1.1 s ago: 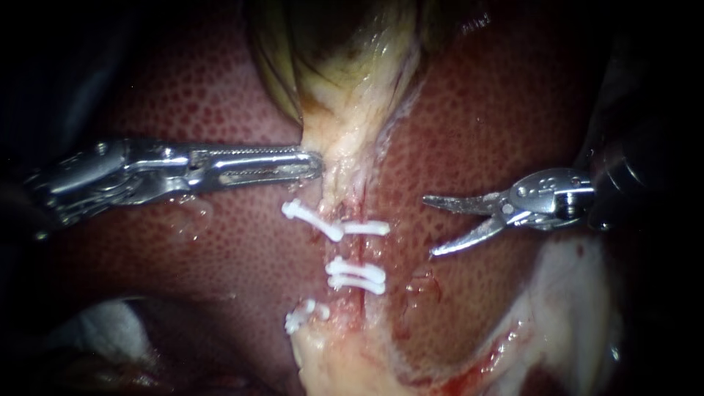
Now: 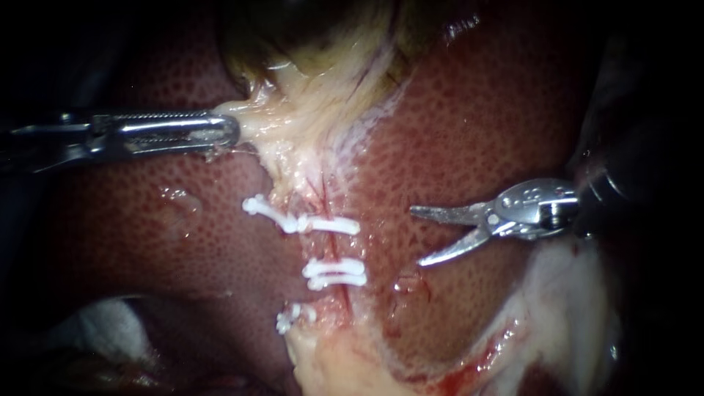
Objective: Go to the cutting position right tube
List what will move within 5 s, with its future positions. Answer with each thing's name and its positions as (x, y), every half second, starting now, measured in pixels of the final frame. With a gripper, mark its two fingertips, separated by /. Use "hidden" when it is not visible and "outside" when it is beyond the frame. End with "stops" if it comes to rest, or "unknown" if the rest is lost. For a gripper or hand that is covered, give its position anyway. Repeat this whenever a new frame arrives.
right gripper: (409, 209)/(419, 263) (369, 222)/(371, 270) (341, 234)/(339, 278) (331, 243)/(330, 287) (322, 252)/(321, 296) (326, 249)/(327, 293) (340, 241)/(345, 285) (332, 238)/(339, 281) (335, 234)/(341, 277) (335, 237)/(341, 279) (323, 241)/(328, 284)

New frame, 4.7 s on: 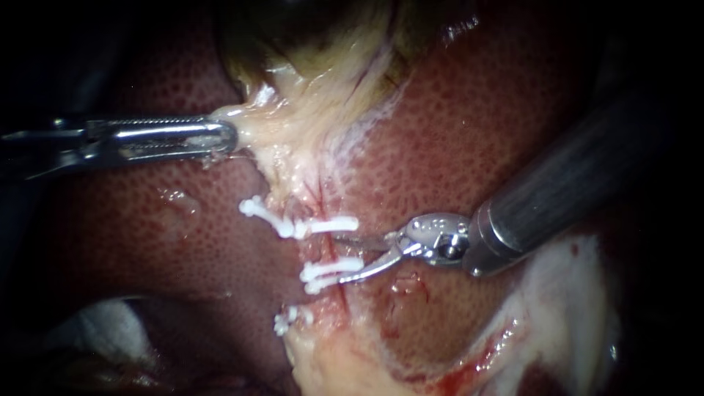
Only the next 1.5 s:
thin tube with white clips: (332, 251) (329, 251) (321, 255) (316, 257)
left gripper: (236, 136)/(230, 125) (235, 132)/(229, 121) (234, 121)/(228, 111) (240, 123)/(233, 113)
right gripper: (331, 240)/(338, 282) (317, 242)/(321, 285) (299, 251)/(300, 294) (276, 249)/(281, 291)

